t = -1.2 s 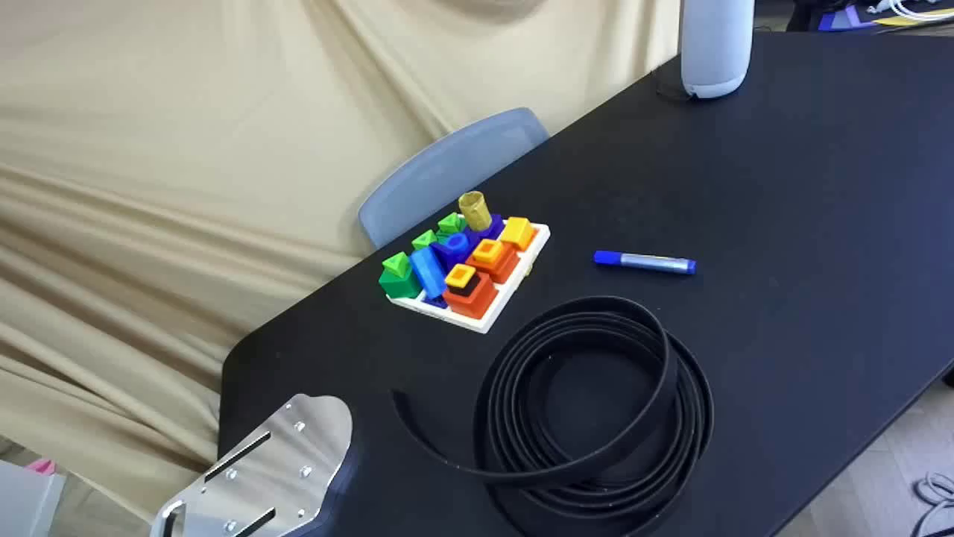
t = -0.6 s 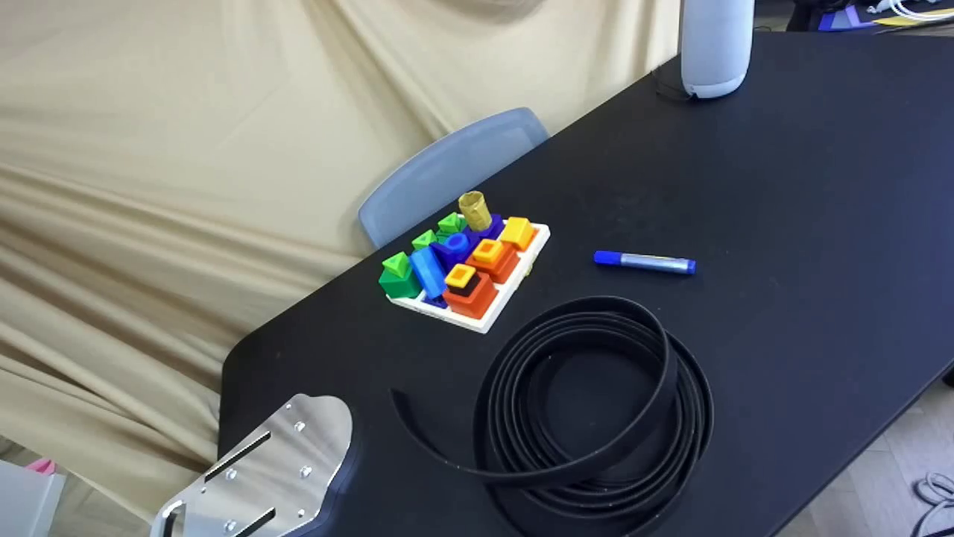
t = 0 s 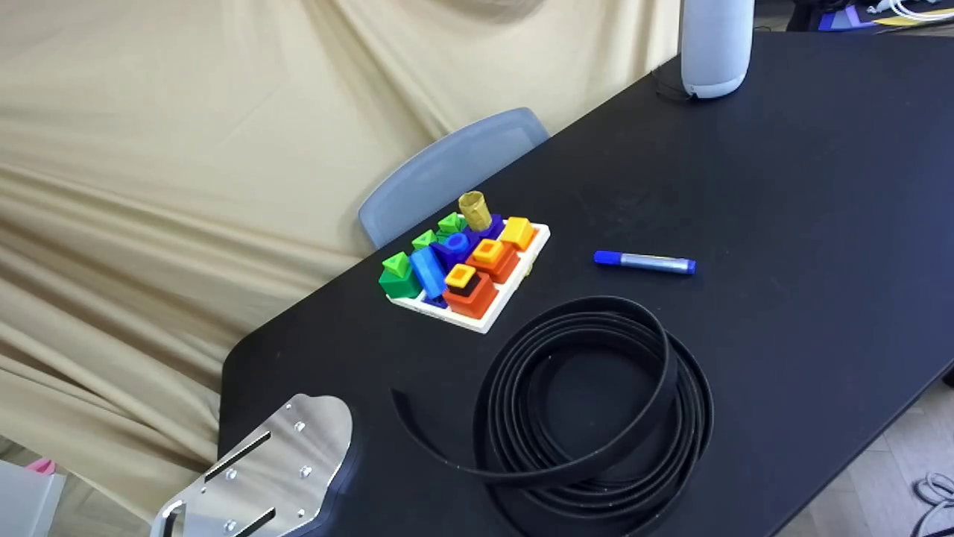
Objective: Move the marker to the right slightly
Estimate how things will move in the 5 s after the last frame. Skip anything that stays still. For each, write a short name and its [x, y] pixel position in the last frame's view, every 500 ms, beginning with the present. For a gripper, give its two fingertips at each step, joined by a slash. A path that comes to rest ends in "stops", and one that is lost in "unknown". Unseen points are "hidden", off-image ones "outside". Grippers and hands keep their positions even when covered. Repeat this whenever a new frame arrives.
blue and silver marker: [644, 263] [644, 263] [644, 263] [644, 263] [644, 263] [644, 263] [644, 263] [645, 260] [643, 256] [694, 225] [754, 190]
black robot gripper: outside [762, 41]/[780, 7] [702, 147]/[724, 98] [697, 160]/[715, 111] [670, 218]/[677, 164] [655, 243]/[661, 195] [643, 264]/[647, 222] [635, 264]/[637, 249] [631, 263]/[633, 249] [680, 231]/[683, 218] [738, 194]/[742, 182]

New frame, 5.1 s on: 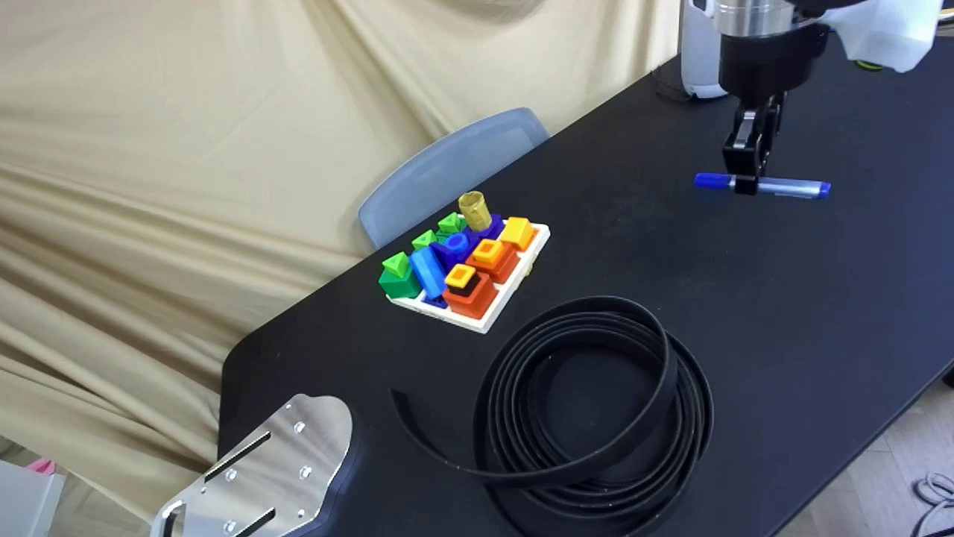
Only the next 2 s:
blue and silver marker: [762, 185] [772, 204] [772, 223] [765, 234] [774, 228]
black robot gripper: [745, 189]/[750, 178] [754, 207]/[759, 195] [752, 221]/[763, 208] [730, 221]/[767, 199] [704, 207]/[757, 176]

